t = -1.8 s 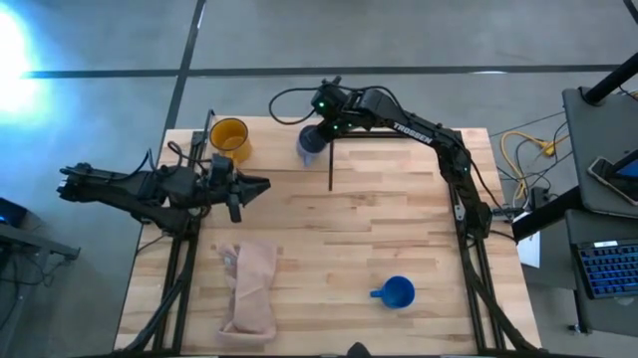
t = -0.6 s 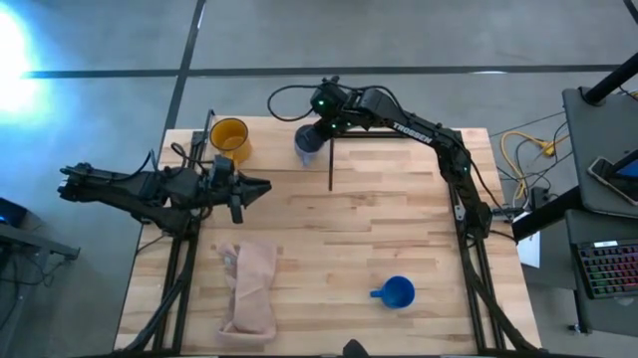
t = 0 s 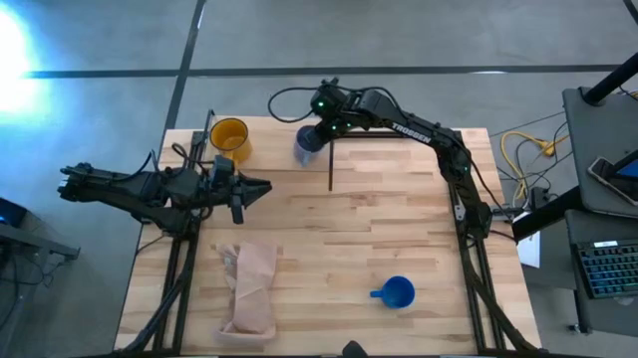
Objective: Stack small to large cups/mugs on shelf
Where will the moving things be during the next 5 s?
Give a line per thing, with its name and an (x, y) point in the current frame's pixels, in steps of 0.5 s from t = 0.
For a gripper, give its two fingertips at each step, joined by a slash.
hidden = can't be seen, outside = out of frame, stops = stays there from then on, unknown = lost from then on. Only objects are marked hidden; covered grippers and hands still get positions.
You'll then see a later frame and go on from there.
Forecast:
grey-blue mug: (307, 144) (307, 143) (307, 143) (307, 143) (304, 144) (301, 145) (299, 145) (298, 145) (295, 144) stops
robot's left gripper: (270, 183)/(271, 186) (271, 184)/(272, 187) (279, 187)/(280, 189) (274, 176)/(277, 178) (276, 174)/(279, 176) (279, 179)/(281, 181) (279, 179)/(281, 181) (278, 175)/(281, 177) stops
robot's right gripper: (317, 136)/(319, 135) (314, 136)/(319, 133) (314, 127)/(319, 124) (332, 129)/(332, 129) (321, 139)/(321, 139) (315, 135)/(315, 135) (325, 144)/(325, 144) (313, 151)/(313, 151) (306, 155)/(306, 155) (310, 146)/(310, 146) (308, 146)/(308, 146)

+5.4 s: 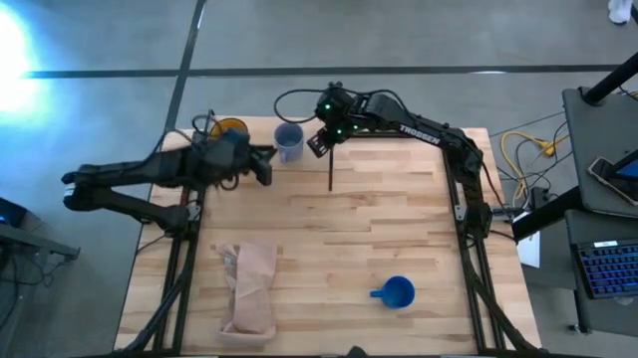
grey-blue mug: (289, 141) (289, 141) (289, 141) (289, 141) (286, 142) (281, 143) (275, 144) stops
robot's left gripper: (274, 147)/(277, 148) (275, 128)/(278, 130) (273, 126)/(278, 130) (272, 125)/(280, 129) (275, 128)/(281, 132) (273, 131)/(274, 131) (262, 134)/(263, 134) (257, 135)/(257, 135) (258, 132)/(262, 134) stops
robot's right gripper: (318, 142)/(319, 141) (326, 134)/(333, 129) (340, 122)/(349, 116) (342, 127)/(352, 121) (343, 129)/(352, 123) (342, 129)/(352, 123) (342, 129)/(352, 122) (342, 129)/(352, 122) (343, 131)/(352, 124) (333, 137)/(340, 132) (301, 151)/(305, 148)

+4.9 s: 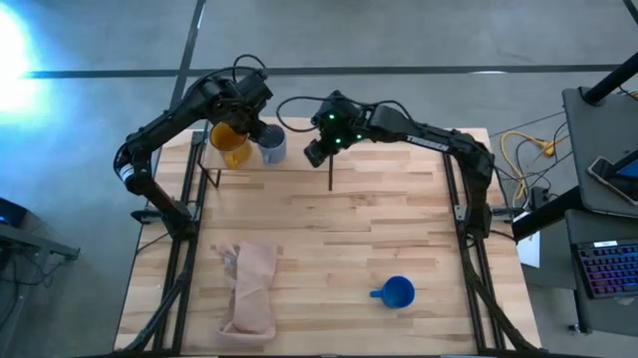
robot's left gripper: (253, 131)/(259, 134) (245, 127)/(251, 131) (241, 125)/(247, 129) (246, 123)/(252, 127) (246, 123)/(252, 127) (246, 123)/(252, 127) (250, 128)/(255, 132) (285, 152)/(289, 158) (293, 182)/(295, 188) (283, 182)/(285, 188) (280, 181)/(282, 188)
robot's right gripper: (306, 153)/(310, 150) (286, 148)/(288, 146) (289, 144)/(292, 142) (289, 139)/(292, 137) (286, 136)/(289, 134) (282, 135)/(285, 133) (298, 122)/(301, 120) (362, 139)/(365, 136) (394, 215)/(398, 212) (413, 270)/(424, 266) (405, 297)/(416, 297)

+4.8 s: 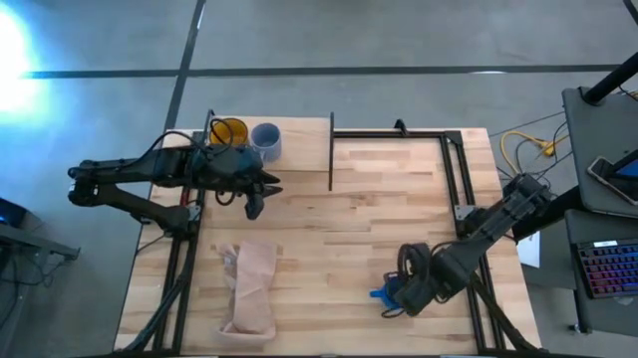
small bright blue mug: (396, 292) (396, 292) (396, 292) (396, 292) (394, 289) (388, 272) (370, 241) (339, 195) (322, 171) (326, 205) (316, 227)
robot's left gripper: (280, 181)/(282, 188) (280, 181)/(282, 188) (280, 181)/(282, 188) (281, 181)/(283, 188) (281, 181)/(282, 188) (280, 182)/(283, 188) (274, 178)/(276, 184) (270, 176)/(272, 182) (272, 176)/(274, 181) (273, 183)/(276, 189) (262, 202)/(263, 208)
robot's right gripper: (406, 286)/(417, 285) (398, 307)/(410, 306) (411, 295)/(423, 294) (410, 289)/(421, 288) (408, 288)/(416, 287) (405, 275)/(405, 275) (378, 224)/(378, 224) (337, 165)/(337, 165) (322, 148)/(322, 148) (330, 191)/(330, 191) (314, 216)/(314, 216)

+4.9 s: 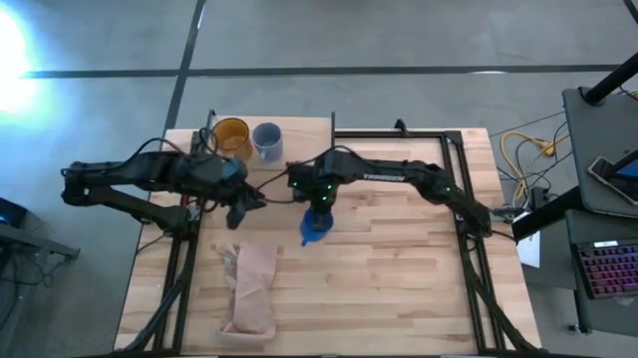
small bright blue mug: (316, 226) (314, 231) (313, 237) (307, 237) (303, 237) (303, 237) (303, 237) (303, 237) (303, 237) (305, 230) (307, 219)
robot's left gripper: (266, 196)/(267, 202) (250, 219)/(250, 225) (229, 234)/(229, 240) (227, 233)/(226, 239) (232, 224)/(231, 231) (267, 211)/(268, 218) (288, 215)/(292, 222) (293, 221)/(297, 228) (298, 222)/(301, 229) (300, 226)/(300, 226) (301, 207)/(301, 207)
robot's right gripper: (318, 213)/(318, 213) (315, 226)/(315, 225) (321, 227)/(321, 226) (311, 227)/(314, 224) (304, 210)/(310, 203) (333, 204)/(342, 198) (338, 215)/(349, 209) (340, 222)/(352, 215) (341, 224)/(352, 217) (345, 234)/(355, 229) (356, 256)/(362, 252)

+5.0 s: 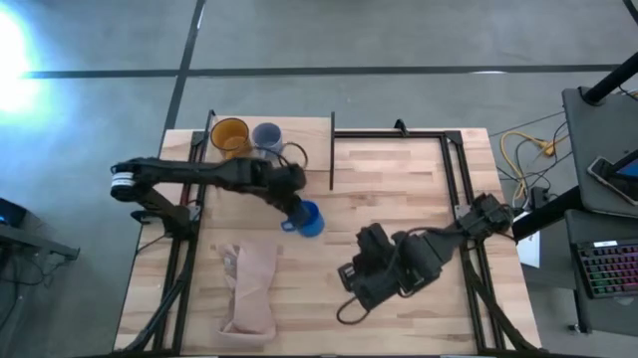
small bright blue mug: (307, 219) (308, 170) (306, 139) (304, 138) (304, 141) stops
robot's left gripper: (301, 207)/(301, 207) (286, 142)/(286, 142) (291, 133)/(291, 133) (291, 130)/(291, 130) (291, 132)/(291, 132) (292, 133)/(292, 133) (291, 134)/(295, 134) (286, 131)/(291, 133) (278, 152)/(281, 153) (285, 150)/(285, 150) (289, 154)/(289, 154)
robot's right gripper: (356, 256)/(362, 252) (356, 255)/(361, 252) (356, 256)/(361, 252) (354, 249)/(359, 245) (354, 249)/(359, 245) (354, 249)/(359, 245) (354, 249)/(359, 245) (352, 240)/(357, 238) (358, 215)/(359, 214) (366, 214)/(366, 214) (375, 212)/(375, 212)

